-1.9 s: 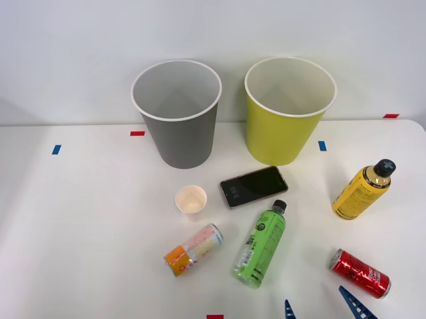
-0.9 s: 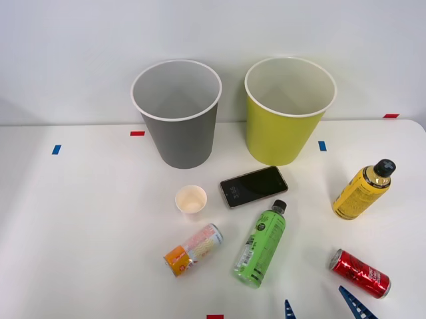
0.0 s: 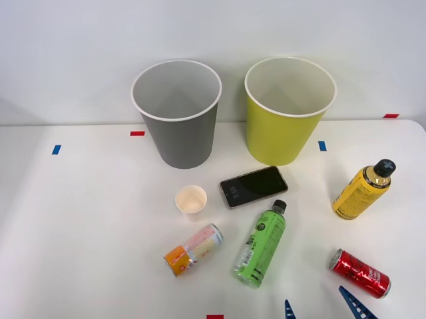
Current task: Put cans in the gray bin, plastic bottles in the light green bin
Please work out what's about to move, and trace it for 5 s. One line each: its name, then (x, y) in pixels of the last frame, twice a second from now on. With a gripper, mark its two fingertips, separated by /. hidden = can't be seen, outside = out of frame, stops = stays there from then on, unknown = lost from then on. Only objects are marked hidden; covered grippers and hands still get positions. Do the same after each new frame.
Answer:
blue-fingered gripper: (286, 300)/(340, 286) (286, 300)/(340, 286) (286, 300)/(340, 286) (286, 300)/(340, 286) (286, 300)/(340, 286) (286, 300)/(340, 286) (286, 300)/(340, 286) (286, 300)/(340, 286) (287, 306)/(340, 293) (292, 305)/(345, 287) (309, 298)/(358, 271)

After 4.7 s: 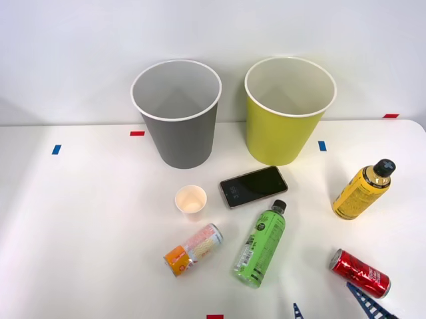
red soda can: (360, 274) (360, 274) (360, 274) (360, 274) (360, 274) (360, 274) (360, 274) (360, 274) (361, 273) (362, 269) (350, 260)
blue-fingered gripper: (295, 304)/(347, 283) (316, 295)/(363, 265) (338, 286)/(379, 248) (346, 290)/(380, 244) (349, 288)/(376, 241) (346, 285)/(369, 240) (342, 287)/(364, 244) (332, 281)/(357, 242) (332, 277)/(357, 243) (338, 268)/(350, 251) (328, 257)/(341, 240)

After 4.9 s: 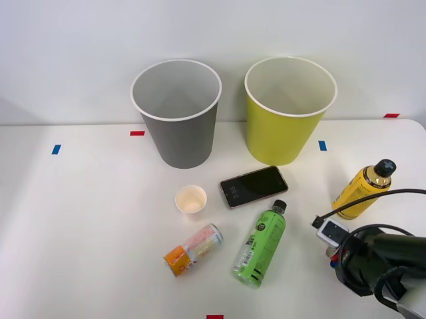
red soda can: (355, 266) (321, 225) (287, 183) (254, 134) (215, 88) (176, 70) hidden hidden hidden hidden hidden
blue-fingered gripper: (332, 263)/(344, 246) (300, 220)/(321, 205) (268, 176)/(297, 162) (235, 122)/(266, 112) (197, 75)/(226, 69) (158, 58)/(186, 52) (159, 63)/(188, 53) (178, 73)/(211, 59) (197, 84)/(235, 64) (244, 128)/(284, 114) (294, 177)/(337, 170)

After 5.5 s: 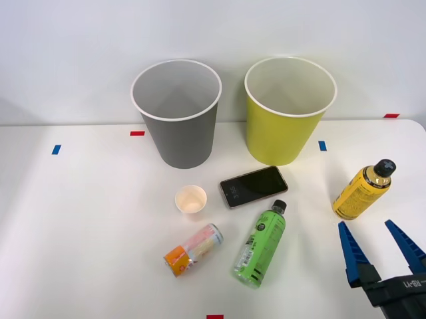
blue-fingered gripper: (341, 223)/(387, 222) (336, 231)/(382, 230) (330, 239)/(377, 238) (324, 260)/(374, 254) (322, 296)/(375, 286) (319, 317)/(373, 308) (311, 318)/(365, 312) stops

